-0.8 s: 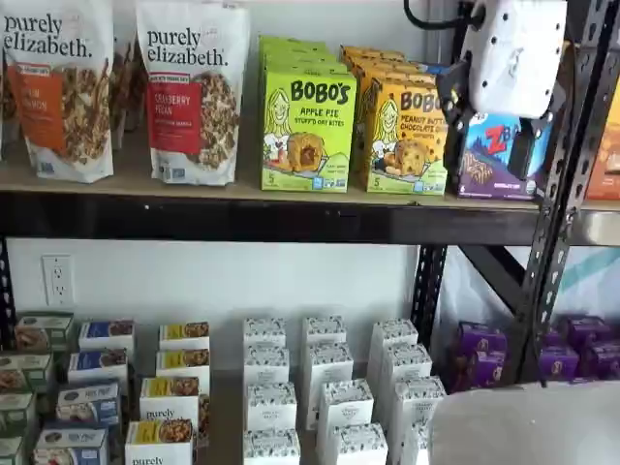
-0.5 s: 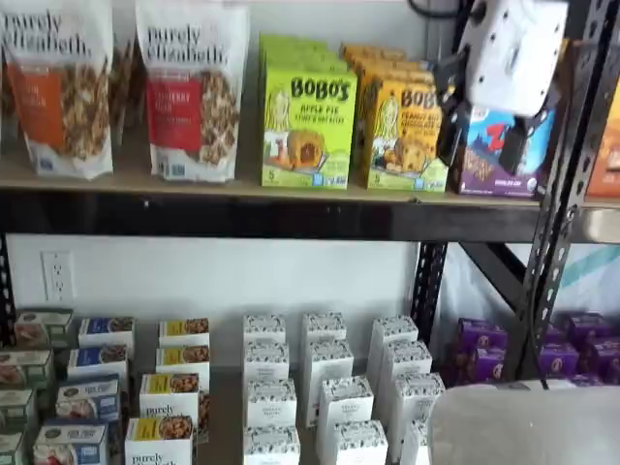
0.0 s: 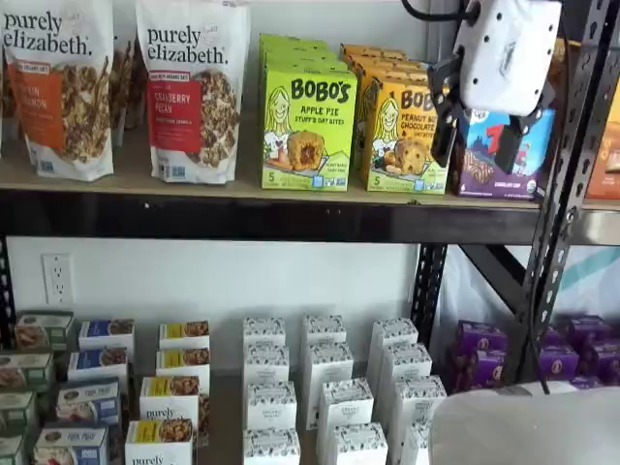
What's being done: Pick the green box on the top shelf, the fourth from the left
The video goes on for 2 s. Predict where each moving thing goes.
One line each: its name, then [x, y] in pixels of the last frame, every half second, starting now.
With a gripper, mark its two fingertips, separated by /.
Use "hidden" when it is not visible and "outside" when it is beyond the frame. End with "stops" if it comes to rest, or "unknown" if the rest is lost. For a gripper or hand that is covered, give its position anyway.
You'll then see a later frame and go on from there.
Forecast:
white robot gripper with black fingers: [440, 165]/[505, 173] [417, 147]/[480, 156] [393, 127]/[454, 137] [377, 108]/[437, 117] [354, 89]/[411, 103]

